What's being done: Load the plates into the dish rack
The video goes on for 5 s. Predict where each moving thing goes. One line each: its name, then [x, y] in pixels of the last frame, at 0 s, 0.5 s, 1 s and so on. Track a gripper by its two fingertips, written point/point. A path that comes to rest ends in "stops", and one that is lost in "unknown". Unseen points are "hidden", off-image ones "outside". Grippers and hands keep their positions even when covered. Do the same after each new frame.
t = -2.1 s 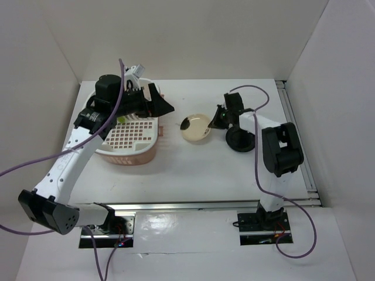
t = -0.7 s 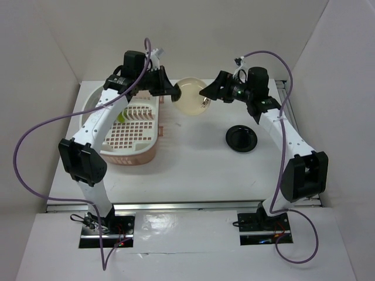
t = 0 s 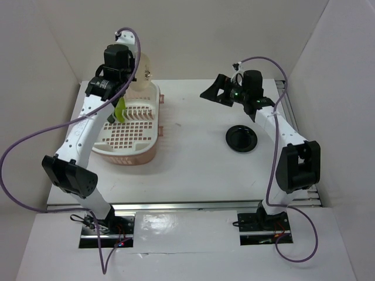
cream plate with dark patch: [139, 72] hidden hidden hidden hidden [134, 106] stops
robot's left gripper: [127, 68]/[127, 68] [121, 79]/[121, 79] [123, 91]/[123, 91] [122, 96]/[122, 96] [124, 99]/[124, 99] [125, 101]/[125, 101] [127, 102]/[127, 102] [128, 103]/[129, 103] [126, 103]/[133, 105] [124, 103]/[135, 105] [120, 95]/[140, 96]
robot's right gripper: [201, 95]/[213, 99] [197, 102]/[208, 106] [195, 103]/[206, 107] [195, 104]/[206, 108] [195, 104]/[206, 108] [195, 104]/[206, 108] [195, 105]/[206, 109] [195, 105]/[206, 109] [195, 105]/[206, 109] [195, 105]/[206, 109] [200, 105]/[214, 109]

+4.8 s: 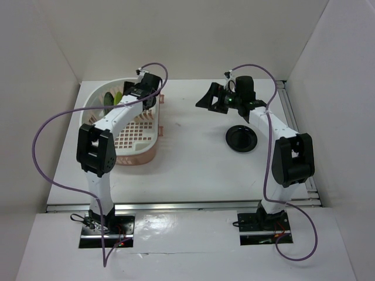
black plate: [241, 139] [241, 139] [241, 139] [241, 139] [240, 137] [234, 127] [209, 110] [188, 101] [177, 92] [145, 87] [139, 93]
robot's left gripper: [122, 102]/[137, 104] [130, 84]/[152, 83] [161, 102]/[179, 105] [163, 103]/[181, 106] [164, 100]/[182, 103] [166, 102]/[184, 104] [174, 99]/[191, 100] [186, 96]/[186, 96] [167, 83]/[167, 83] [136, 71]/[137, 71] [129, 82]/[129, 82]
robot's right gripper: [196, 105]/[208, 108] [230, 104]/[244, 113] [253, 132]/[264, 145] [251, 139]/[259, 149] [251, 143]/[253, 145] [248, 141]/[248, 141] [222, 103]/[222, 103] [209, 104]/[209, 104] [205, 98]/[214, 101] [203, 106]/[212, 109] [201, 108]/[211, 111]

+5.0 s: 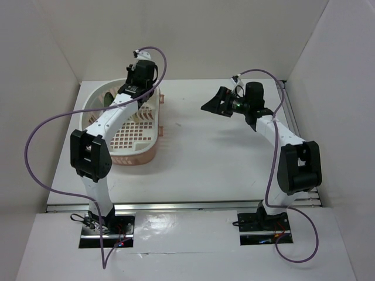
black plate: [139, 93] [140, 98] [141, 103] [142, 105] [143, 106] stops
robot's left gripper: [129, 82]/[129, 82] [135, 86]/[135, 87] [135, 96]/[136, 96] [137, 97]/[137, 97] [138, 99]/[138, 99] [138, 100]/[141, 100] [138, 100]/[143, 101] [137, 101]/[144, 102] [138, 100]/[146, 101] [137, 93]/[147, 94] [128, 62]/[156, 61]
robot's right gripper: [201, 108]/[211, 111] [199, 109]/[209, 112] [199, 110]/[208, 113] [199, 110]/[208, 113] [198, 110]/[207, 113] [198, 110]/[207, 113] [198, 110]/[207, 113] [198, 110]/[207, 113] [198, 110]/[206, 113] [198, 110]/[207, 113] [213, 79]/[230, 82]

